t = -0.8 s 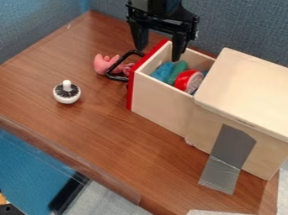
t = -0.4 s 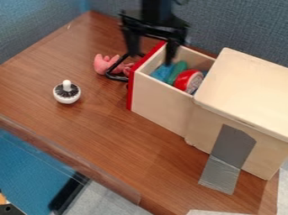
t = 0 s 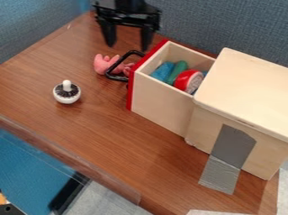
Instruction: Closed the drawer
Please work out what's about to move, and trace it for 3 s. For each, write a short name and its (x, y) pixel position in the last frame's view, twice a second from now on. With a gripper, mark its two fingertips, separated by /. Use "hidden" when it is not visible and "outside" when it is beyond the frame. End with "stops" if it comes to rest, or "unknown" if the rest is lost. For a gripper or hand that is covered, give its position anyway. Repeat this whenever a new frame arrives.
wooden drawer with red front and black handle: (175, 88) (175, 88) (175, 88) (190, 96) (223, 112) (240, 119) (243, 121)
black robot gripper: (110, 47)/(144, 51) (111, 56)/(137, 60) (113, 66)/(130, 69) (124, 79)/(134, 80) (149, 91)/(158, 92) (163, 96)/(172, 97) (164, 81)/(185, 84)

